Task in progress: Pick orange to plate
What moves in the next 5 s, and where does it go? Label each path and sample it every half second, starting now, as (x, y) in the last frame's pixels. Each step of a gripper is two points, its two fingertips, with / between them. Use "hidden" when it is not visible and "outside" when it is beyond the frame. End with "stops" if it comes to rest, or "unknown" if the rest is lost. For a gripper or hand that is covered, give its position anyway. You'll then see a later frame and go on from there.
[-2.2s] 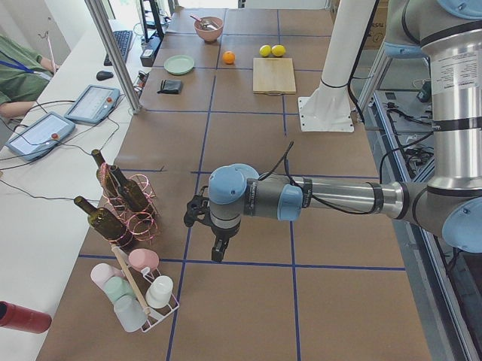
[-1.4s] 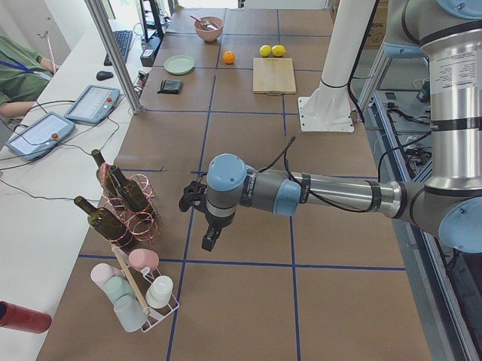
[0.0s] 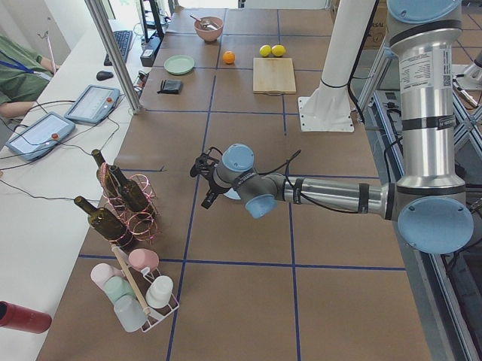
light blue plate: (239, 181) (239, 181) (239, 181) (239, 181) (238, 176) (235, 153) (230, 135) (226, 117) (224, 110) stops
robot's left gripper: (205, 204)/(217, 186) (218, 202)/(221, 189) (225, 205)/(228, 193) (230, 203)/(232, 193) (232, 197)/(233, 196) (231, 174)/(231, 174) (216, 135)/(216, 135) (215, 121)/(215, 121) (218, 121)/(218, 121) (217, 124)/(220, 116) (210, 125)/(218, 111)

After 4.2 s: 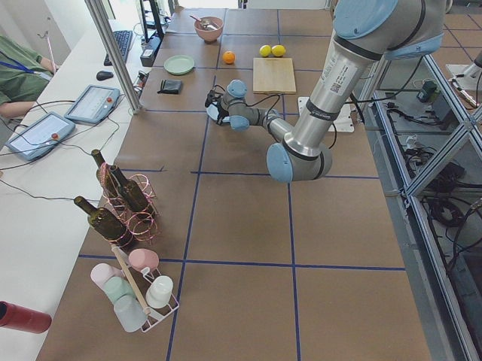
robot's left gripper: (218, 122)/(219, 121) (213, 125)/(220, 112) (209, 133)/(217, 118) (198, 157)/(205, 141) (188, 200)/(200, 181) (207, 249)/(218, 225) (230, 274)/(239, 247) stops
robot's right gripper: (245, 13)/(243, 7) (243, 12)/(240, 6) (241, 11)/(237, 8) (237, 15)/(232, 12) (233, 19)/(227, 16) (224, 29)/(218, 25) (225, 43)/(220, 37) (229, 58)/(225, 51) (230, 62)/(227, 55) (231, 65)/(227, 57) (230, 66)/(227, 59)

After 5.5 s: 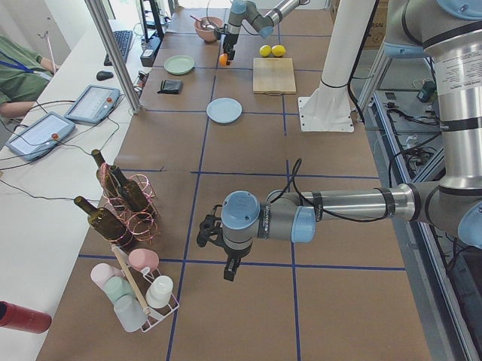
orange: (225, 59) (225, 78) (224, 97) (224, 107) stops
robot's left gripper: (231, 274)/(240, 247) (232, 275)/(241, 249) (231, 273)/(241, 246) (231, 272)/(240, 246) (231, 272)/(240, 246) (231, 272)/(240, 246) (230, 271)/(240, 245) (230, 270)/(239, 244) (231, 270)/(240, 243) (232, 265)/(240, 238) (230, 263)/(238, 237)
robot's right gripper: (226, 70)/(223, 63) (223, 88)/(222, 80) (221, 109)/(221, 100) (223, 115)/(224, 105) (223, 115)/(223, 104) (216, 105)/(217, 95) (210, 71)/(208, 62) (213, 34)/(208, 27) (228, 14)/(224, 8) (238, 10)/(236, 4) (237, 8)/(236, 2)

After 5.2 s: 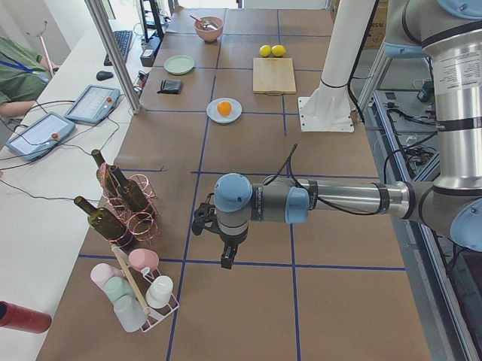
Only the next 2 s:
robot's left gripper: (229, 263)/(238, 237) (227, 259)/(236, 232) (226, 256)/(235, 230) stops

